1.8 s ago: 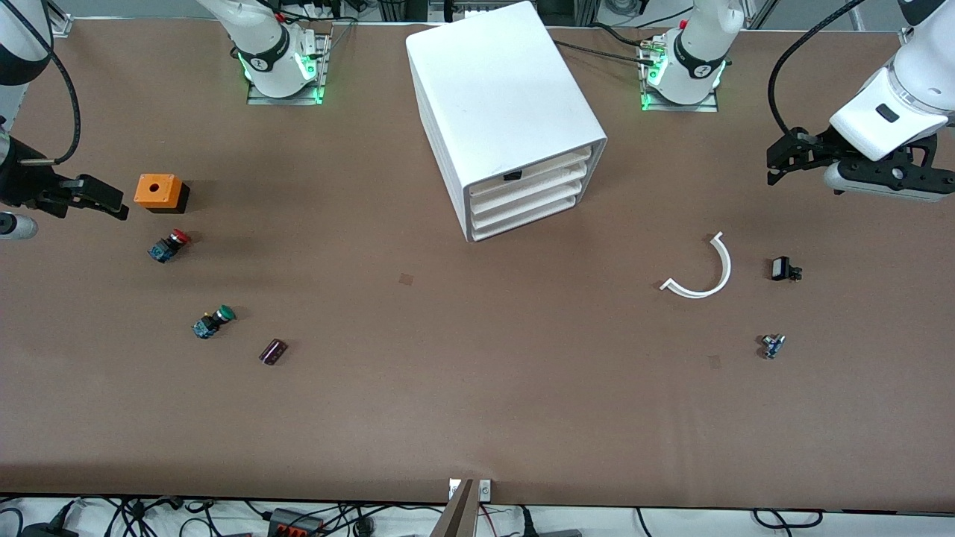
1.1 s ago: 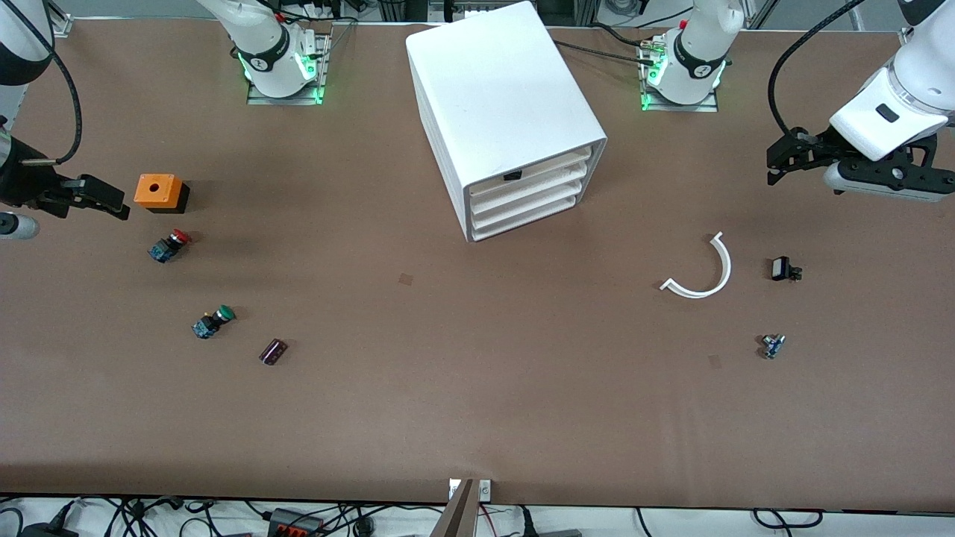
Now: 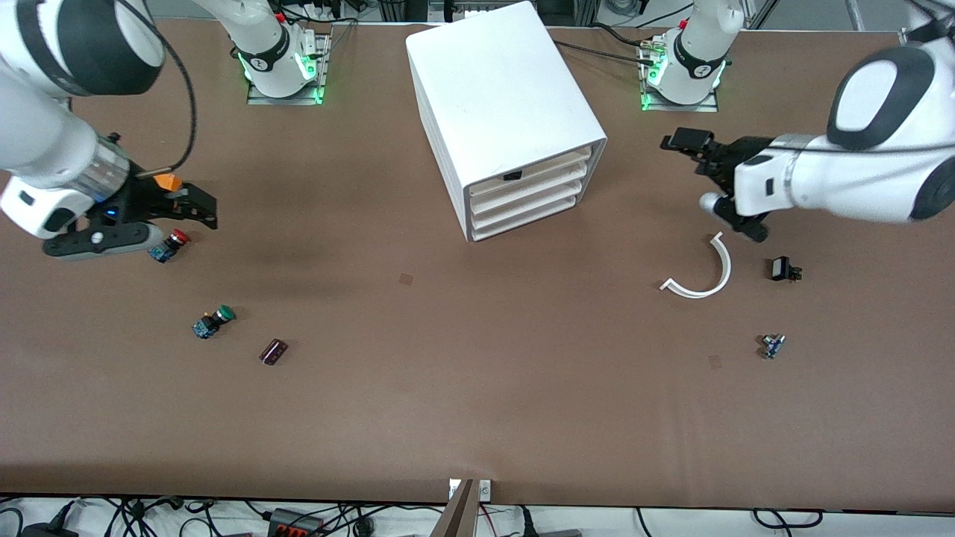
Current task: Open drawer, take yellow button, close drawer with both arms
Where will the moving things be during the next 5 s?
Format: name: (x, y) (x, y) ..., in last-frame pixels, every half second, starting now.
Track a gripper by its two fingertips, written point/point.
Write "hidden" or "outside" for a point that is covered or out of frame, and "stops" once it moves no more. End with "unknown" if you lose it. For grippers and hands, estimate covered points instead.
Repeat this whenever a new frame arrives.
white top drawer: (509, 116) (509, 116) (509, 116) (509, 116) (512, 124) (525, 154) (530, 164) stops
yellow push button: (510, 167) (510, 167) (510, 167) (510, 167) (514, 173) (525, 199) (530, 207) (531, 207) hidden hidden hidden
robot's left gripper: (661, 144)/(692, 168) (589, 177)/(599, 203) (563, 173)/(565, 189) (550, 159)/(550, 166) (550, 163)/(551, 166) (564, 200)/(565, 203) (575, 213)/(575, 228) (630, 216)/(650, 235) (694, 220)/(734, 240) (785, 233)/(842, 246) (789, 222)/(844, 228)
robot's right gripper: (159, 234)/(214, 225) (214, 250)/(266, 237) (263, 251)/(312, 234) (279, 249)/(329, 232) (301, 249)/(351, 233) (343, 263)/(394, 249) (409, 259)/(459, 241) (466, 239)/(514, 217) (509, 229)/(553, 208) (513, 226)/(556, 206) (518, 225)/(552, 209)

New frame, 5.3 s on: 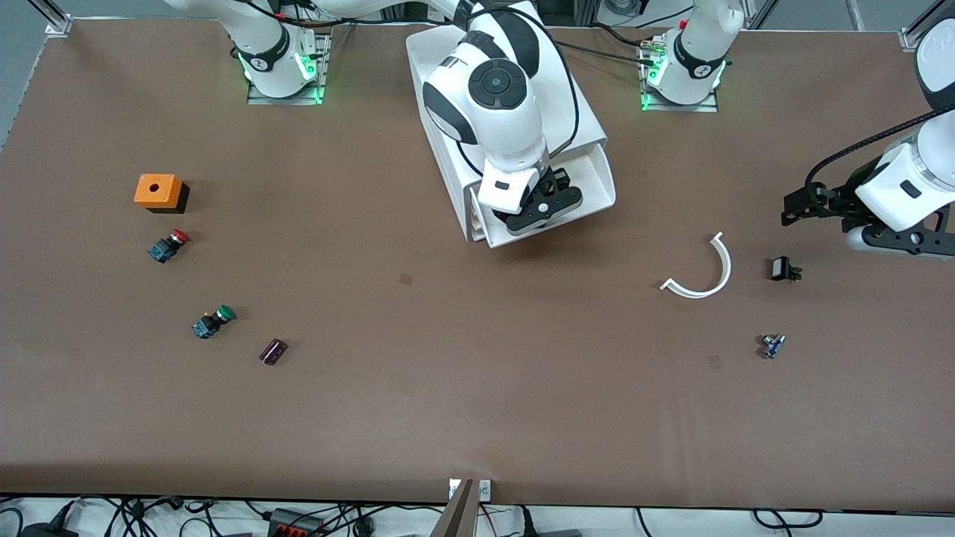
white top drawer: (531, 167) (531, 167) (531, 167) (531, 167) (531, 167) (531, 167) (531, 166) (522, 147) (514, 129) (509, 118) (509, 116)
yellow push button: hidden hidden (543, 206) hidden (297, 285) stops
robot's left gripper: (785, 221)/(840, 227) (784, 218)/(839, 225) (774, 218)/(828, 223) (686, 249)/(733, 245) (608, 270)/(649, 265) (562, 256)/(604, 251) (538, 235)/(579, 229) (527, 206)/(569, 202) (518, 192)/(559, 189) (552, 213)/(595, 211) (651, 230)/(703, 234)
robot's right gripper: (522, 224)/(548, 212) (527, 222)/(546, 213) (492, 232)/(513, 224) (344, 293)/(366, 288) (286, 297)/(306, 295) (291, 293)/(309, 292) (288, 299)/(305, 297) (288, 297)/(308, 295) (250, 302)/(293, 297) (170, 288)/(221, 287) (101, 271)/(158, 274)

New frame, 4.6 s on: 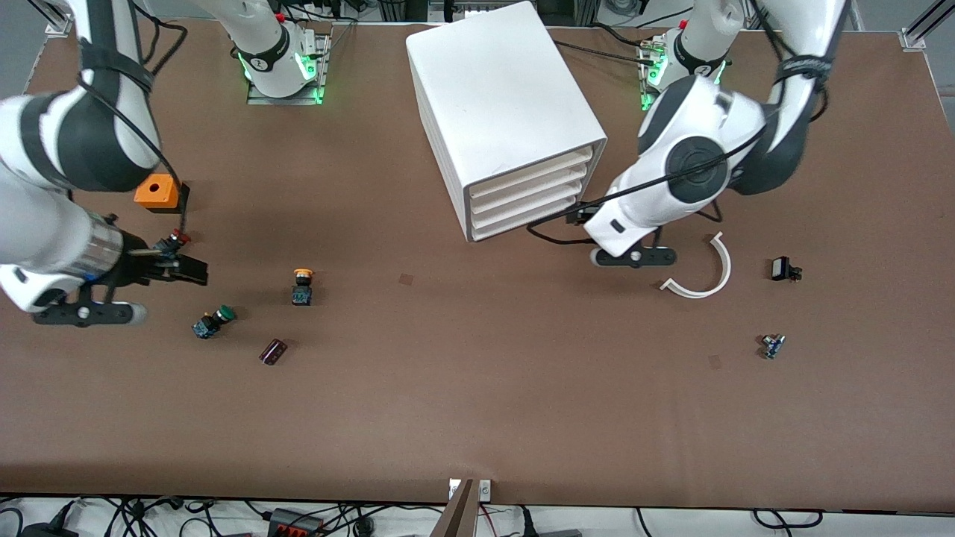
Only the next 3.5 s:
robot's left gripper: (579, 220)/(626, 220) (692, 229)/(747, 238) (770, 197)/(830, 211) (786, 185)/(847, 197) (790, 187)/(851, 197) (787, 187)/(848, 198) (785, 187)/(846, 198) (779, 186)/(841, 199)
robot's right gripper: (148, 279)/(200, 279) (85, 270)/(143, 275) (32, 255)/(89, 262) (26, 238)/(83, 245) (43, 219)/(101, 225) (55, 205)/(111, 210) stops

